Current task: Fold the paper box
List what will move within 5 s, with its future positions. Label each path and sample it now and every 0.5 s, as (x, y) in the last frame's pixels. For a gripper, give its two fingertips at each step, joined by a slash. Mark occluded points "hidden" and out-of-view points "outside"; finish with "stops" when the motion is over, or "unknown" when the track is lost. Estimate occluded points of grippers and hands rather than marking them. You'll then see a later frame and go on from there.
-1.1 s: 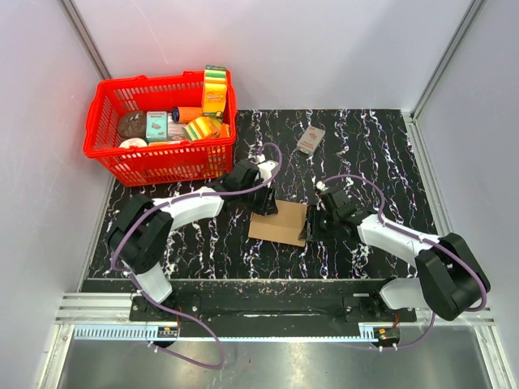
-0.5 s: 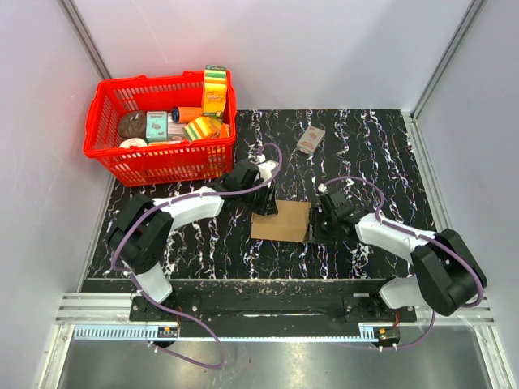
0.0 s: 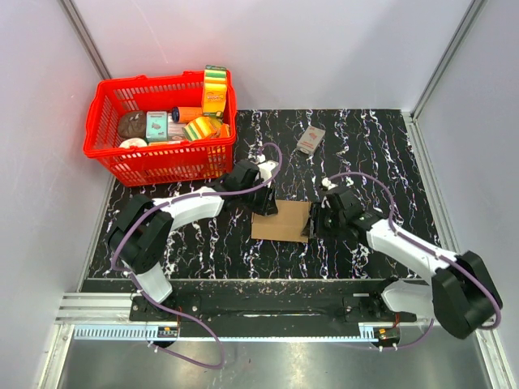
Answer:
brown cardboard box: (281, 220) (281, 220) (281, 220) (281, 220) (280, 222) (282, 226) (286, 230) (290, 234) stops
left gripper: (264, 216)/(277, 212) (273, 190)/(288, 185) (274, 184)/(284, 181) (271, 187)/(278, 186) (269, 198)/(274, 197) (269, 210)/(273, 209) (271, 218)/(275, 217) (273, 226)/(276, 225) (263, 230)/(267, 229) (257, 240)/(260, 239) (261, 252)/(264, 250)
right gripper: (312, 204)/(302, 235) (316, 210)/(305, 236) (315, 221)/(305, 237) (314, 228)/(306, 239) (313, 232)/(308, 239) (312, 233)/(309, 238) (312, 232)/(310, 237) (312, 231)/(310, 236) (316, 230)/(315, 235) (317, 240)/(316, 244) (313, 255)/(312, 260)

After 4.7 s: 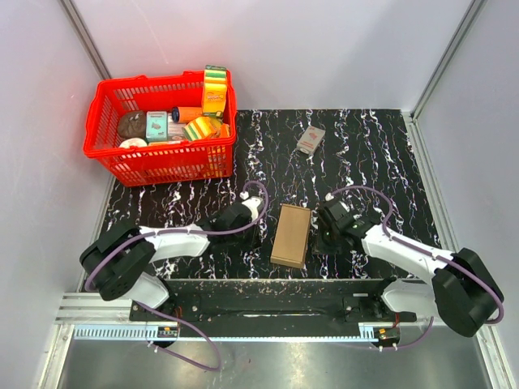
left gripper: (257, 247)/(260, 246) (263, 256)/(266, 254) (266, 261)/(270, 260) (263, 257)/(267, 255) (262, 241)/(266, 239) (268, 219)/(272, 218) (274, 220)/(278, 219) (271, 220)/(275, 218) (255, 221)/(262, 217) (239, 228)/(247, 219) (223, 234)/(233, 220)
right gripper: (315, 248)/(315, 253) (311, 259)/(310, 264) (309, 262)/(308, 267) (310, 255)/(310, 260) (316, 240)/(315, 245) (321, 221)/(320, 225) (316, 217)/(315, 221) (314, 215)/(314, 220) (318, 213)/(318, 219) (328, 203)/(327, 214) (338, 193)/(336, 210)

